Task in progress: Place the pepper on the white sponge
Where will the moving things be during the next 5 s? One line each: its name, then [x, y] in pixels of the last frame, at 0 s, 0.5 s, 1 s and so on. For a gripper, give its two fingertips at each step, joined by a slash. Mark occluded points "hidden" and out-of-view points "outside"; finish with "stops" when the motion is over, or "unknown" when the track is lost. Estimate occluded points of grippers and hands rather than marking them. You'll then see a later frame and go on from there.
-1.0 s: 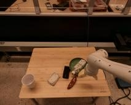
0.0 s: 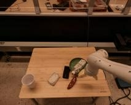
robot's right gripper: [94, 79]/[79, 77] [94, 79]/[79, 77] [94, 79]/[79, 77] [94, 79]/[79, 77] [94, 79]/[79, 77] [94, 79]/[79, 77] [94, 79]/[79, 77] [94, 79]/[79, 77] [92, 78]/[77, 76] [85, 84]/[71, 80] [82, 85]/[68, 81]

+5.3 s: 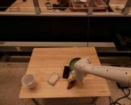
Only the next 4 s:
dark red pepper: [72, 83] [73, 84] [73, 82] [69, 79] [61, 77] [56, 78] [52, 79] stops
robot's right gripper: [81, 84]/[68, 81] [75, 83]/[71, 82] [74, 82]/[71, 82] [70, 78]/[68, 78] [61, 76]/[58, 75] [55, 77]/[52, 77] [53, 78]/[47, 78] [55, 79]/[45, 79] [57, 77]/[47, 78]

